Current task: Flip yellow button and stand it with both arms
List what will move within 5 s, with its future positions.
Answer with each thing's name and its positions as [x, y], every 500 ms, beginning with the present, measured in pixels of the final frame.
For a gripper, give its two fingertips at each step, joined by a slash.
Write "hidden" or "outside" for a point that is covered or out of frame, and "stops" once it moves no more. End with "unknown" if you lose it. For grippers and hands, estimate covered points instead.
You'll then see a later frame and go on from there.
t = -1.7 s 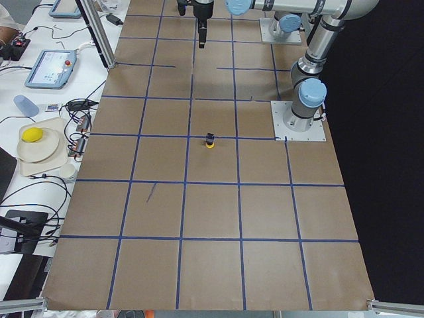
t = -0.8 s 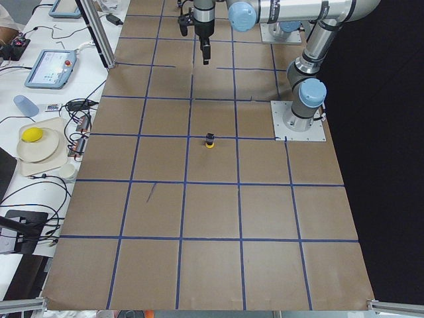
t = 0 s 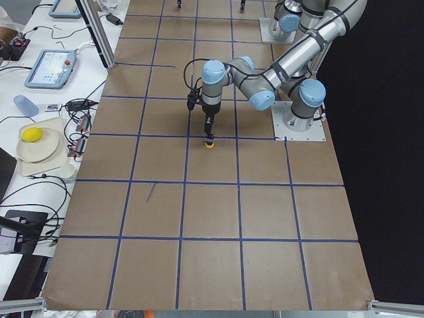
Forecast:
yellow push button with black body: [209, 140] [209, 140] [209, 140] [207, 137] hidden hidden [201, 5] [202, 3] [204, 1] hidden hidden
robot's left gripper: [209, 133]/[212, 118] [208, 144]/[213, 130] [208, 144]/[212, 133] [207, 139]/[209, 134] [201, 116]/[203, 110] [199, 67]/[199, 60] [202, 25]/[201, 19] [202, 12]/[201, 6] [204, 6]/outside outside outside

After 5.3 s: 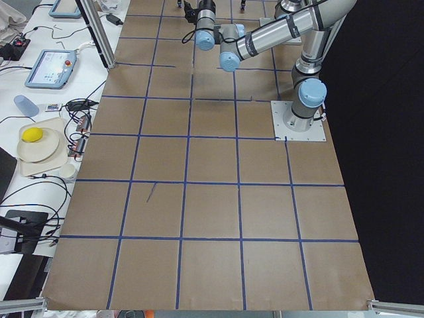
robot's left gripper: outside outside outside outside outside [193, 2]/outside [190, 4]/outside [197, 19]/outside [204, 33]/[203, 18] [205, 48]/[205, 35] [208, 53]/[208, 40]

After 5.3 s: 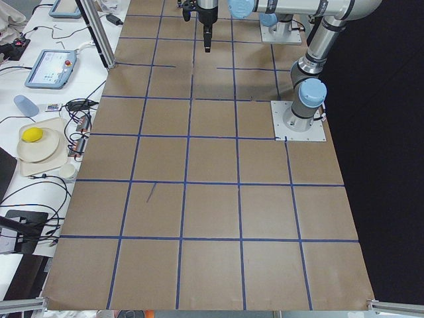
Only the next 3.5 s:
robot's right gripper: outside [209, 0]/outside [210, 2]/outside [211, 3]/outside outside outside outside outside

